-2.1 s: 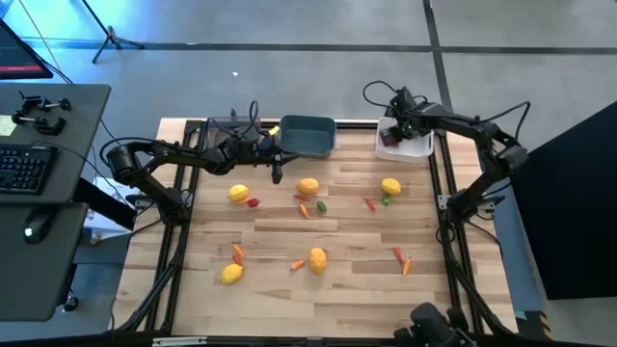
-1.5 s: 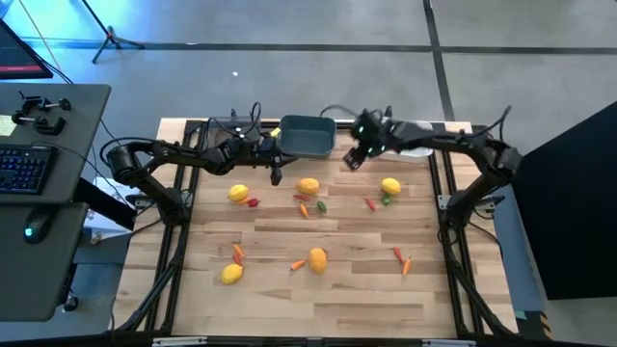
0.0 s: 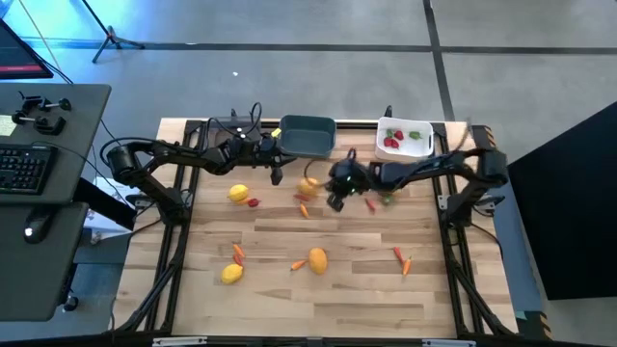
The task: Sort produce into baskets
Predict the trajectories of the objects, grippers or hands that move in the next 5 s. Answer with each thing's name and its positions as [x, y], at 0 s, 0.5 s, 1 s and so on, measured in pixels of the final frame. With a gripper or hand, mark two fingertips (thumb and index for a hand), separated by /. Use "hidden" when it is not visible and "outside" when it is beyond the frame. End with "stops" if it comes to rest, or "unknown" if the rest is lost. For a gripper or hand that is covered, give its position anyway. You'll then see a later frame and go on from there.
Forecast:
red strawberry: [253, 202] [253, 202] [253, 202] [253, 202] [253, 202] [253, 202] [253, 202] [253, 202] hidden hidden [294, 177]
robot's left gripper: [297, 158]/[297, 158] [297, 158]/[297, 158] [296, 158]/[296, 158] [296, 158]/[296, 158] [291, 160]/[291, 160] [286, 168]/[286, 168] [276, 177]/[276, 177] [256, 200]/[257, 204] [260, 198]/[261, 204] [259, 200]/[260, 201] [283, 186]/[283, 186]
robot's right gripper: [328, 187]/[328, 186] [386, 142]/[387, 142] [405, 140]/[406, 139] [404, 142]/[406, 141] [394, 132]/[400, 129] [380, 131]/[381, 131] [377, 128]/[377, 128] [367, 132]/[371, 129] [365, 134]/[369, 130] [365, 134]/[369, 130] [367, 139]/[371, 135]

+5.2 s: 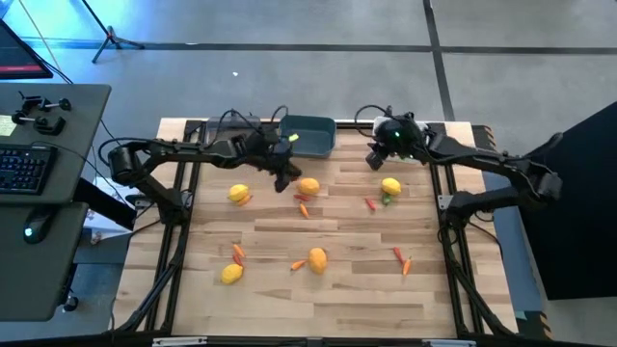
red strawberry: [294, 177] [334, 160] [366, 149] [381, 144] stops
robot's left gripper: [302, 173]/[302, 173] [340, 153]/[340, 153] [373, 142]/[373, 142] [390, 136]/[390, 136] [384, 135]/[384, 135] [382, 138]/[382, 138] [383, 141]/[385, 145] [382, 147]/[382, 147] [364, 155]/[364, 155] [331, 161]/[331, 161] [311, 166]/[311, 166]
robot's right gripper: [369, 145]/[373, 140] [377, 156]/[381, 151] [386, 156]/[390, 151] [387, 157]/[391, 152] [387, 157]/[391, 152] [387, 157]/[391, 152] [387, 157]/[391, 153] [387, 163]/[394, 156] [387, 166]/[393, 159] [389, 180]/[397, 175] [388, 197]/[397, 195]

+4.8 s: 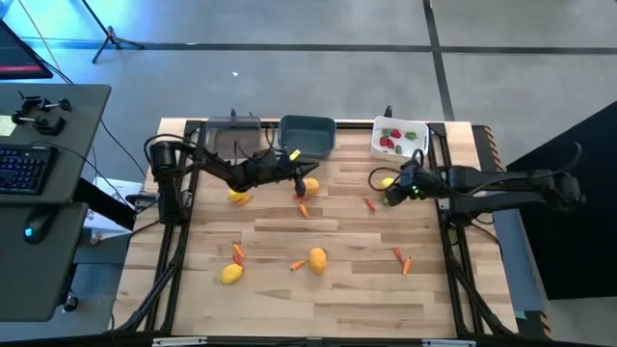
green strawberry: [387, 200] hidden hidden hidden hidden hidden hidden hidden hidden [400, 140] hidden
robot's left gripper: [319, 164]/[319, 164] [308, 166]/[308, 166] [308, 164]/[308, 164] [308, 165]/[308, 165] [309, 169]/[309, 169] [308, 172]/[308, 172] [308, 173]/[308, 173] [301, 173]/[301, 173] [285, 180]/[285, 180] [280, 181]/[280, 181] [280, 181]/[280, 181]
robot's right gripper: [389, 190]/[398, 187] [386, 201]/[396, 200] [383, 202]/[391, 201] [372, 195]/[373, 195] [384, 144]/[385, 144] [397, 138]/[398, 137] [396, 140]/[402, 139] [389, 148]/[396, 141] [383, 184]/[388, 173] [385, 193]/[390, 176] [389, 193]/[393, 181]

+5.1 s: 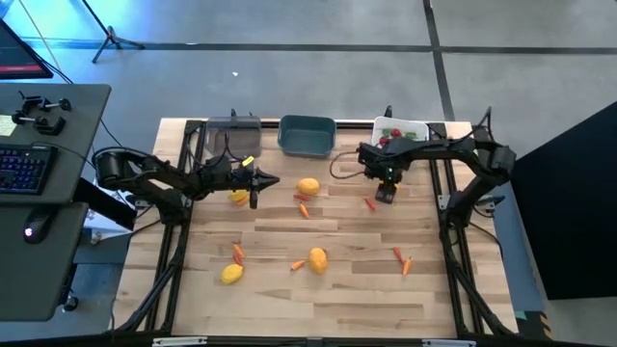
yellow lemon: [389, 184] [336, 148] [328, 141] [323, 136] [319, 133] [319, 133] hidden hidden [320, 134] stops
robot's left gripper: [280, 179]/[280, 179] [276, 173]/[276, 173] [276, 173]/[276, 173] [276, 173]/[276, 173] [276, 173]/[276, 173] [276, 175]/[276, 175] [275, 175]/[275, 175] [276, 176]/[276, 176] [282, 180]/[282, 180] [278, 201]/[278, 201] [249, 239]/[249, 241]
robot's right gripper: [387, 190]/[389, 182] [336, 152]/[338, 144] [323, 133]/[323, 126] [322, 139]/[321, 130] [321, 141]/[321, 126] [316, 149]/[317, 135] [314, 183]/[314, 174] [334, 171]/[334, 168] [336, 171]/[336, 171] stops

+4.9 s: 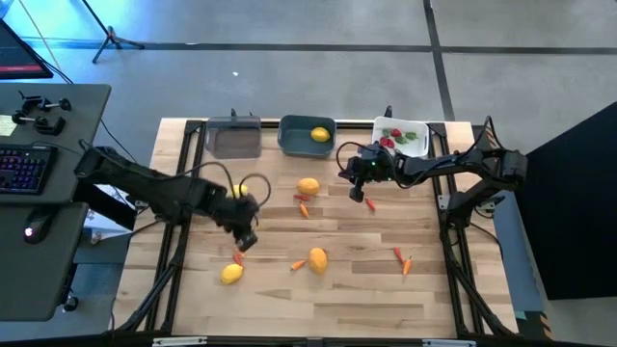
yellow lemon: [231, 274] [231, 274] [231, 274] [241, 255] [267, 200] [292, 138] [302, 130] stops
hand on the left: outside outside outside outside outside [254, 340]/[248, 331] [260, 319]/[263, 304] [258, 318]/[260, 302] [258, 319]/[260, 306] outside outside
robot's left gripper: [251, 233]/[251, 234] [230, 265]/[237, 274] [224, 268]/[235, 280] [231, 267]/[236, 274] [264, 192]/[268, 197] [291, 130]/[293, 137] [297, 126]/[298, 132] [294, 125]/[296, 137] [301, 124]/[302, 130] [306, 126]/[306, 126] [287, 148]/[287, 148]
robot's right gripper: [339, 175]/[339, 175] [338, 175]/[339, 175] [339, 175]/[339, 175] [339, 175]/[339, 175] [338, 175]/[338, 175] [338, 174]/[338, 174] [338, 174]/[338, 174] [338, 175]/[338, 175] [338, 175]/[338, 175] [338, 175]/[338, 175] [332, 197]/[333, 194]

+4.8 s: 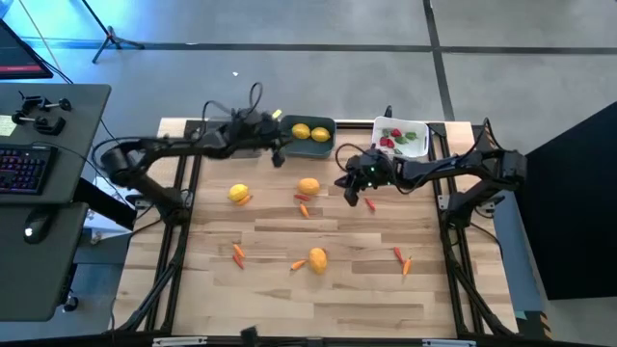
orange-yellow lemon: [317, 260] [317, 260] [317, 260] [319, 262] hidden hidden [316, 141] [317, 141] [317, 142] hidden hidden
hand on the right: outside outside outside outside outside outside [339, 326]/[342, 316] [335, 323]/[343, 311] [335, 339]/[342, 333] outside outside
robot's left gripper: [295, 138]/[295, 138] [280, 158]/[280, 159] [281, 164]/[281, 164] [281, 165]/[281, 165] [273, 157]/[273, 158] [265, 150]/[265, 150] [264, 149]/[264, 149] [265, 151]/[265, 151] [265, 156]/[265, 156] stops
robot's right gripper: [335, 184]/[335, 183] [330, 222]/[335, 213] [314, 253]/[326, 243] [312, 264]/[326, 255] [321, 233]/[327, 226] [316, 146]/[317, 138] [319, 145]/[318, 137] [321, 149]/[321, 136] [318, 148]/[319, 132] [312, 183]/[312, 168] [309, 192]/[310, 176]

